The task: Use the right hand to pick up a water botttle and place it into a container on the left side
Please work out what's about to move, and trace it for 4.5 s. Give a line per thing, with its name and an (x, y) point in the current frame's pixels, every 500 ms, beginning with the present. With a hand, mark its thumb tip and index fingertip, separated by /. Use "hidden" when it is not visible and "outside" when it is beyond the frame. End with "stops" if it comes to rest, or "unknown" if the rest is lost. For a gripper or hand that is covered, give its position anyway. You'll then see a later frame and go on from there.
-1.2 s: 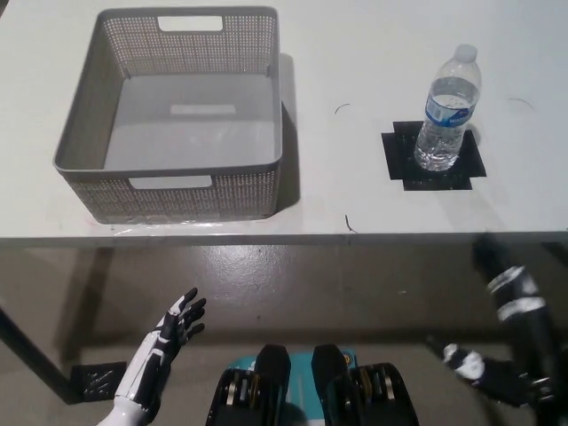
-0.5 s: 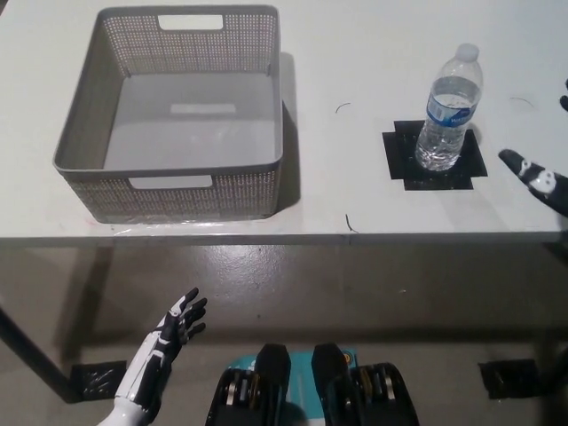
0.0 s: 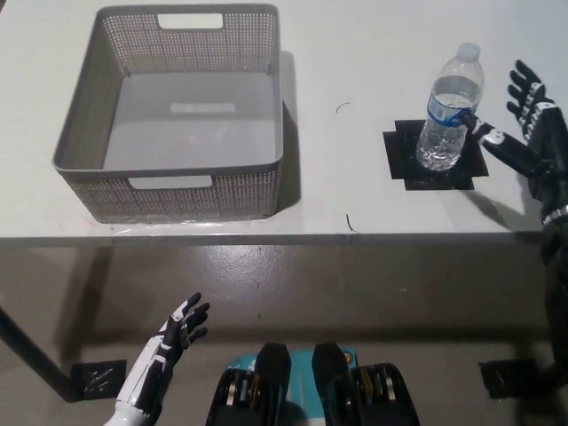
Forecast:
clear water bottle with blue label: (449, 108) (447, 107) (436, 92) (417, 47) hidden hidden (207, 60) (221, 100) stops
left robot hand: (199, 294)/(209, 304) (199, 294)/(209, 304) (201, 295)/(209, 305) (204, 288)/(213, 298) (207, 288)/(216, 299) (210, 287)/(219, 298) (215, 286)/(223, 297) (219, 286)/(227, 297) (222, 286)/(229, 297) (223, 292)/(230, 304)
right robot hand: (462, 115)/(518, 62) (430, 118)/(484, 73) (409, 86)/(458, 72) (402, 19)/(439, 20) outside outside (158, 27)/(199, 2) (156, 55)/(201, 3) (188, 14)/(247, 0) (304, 102)/(356, 40)

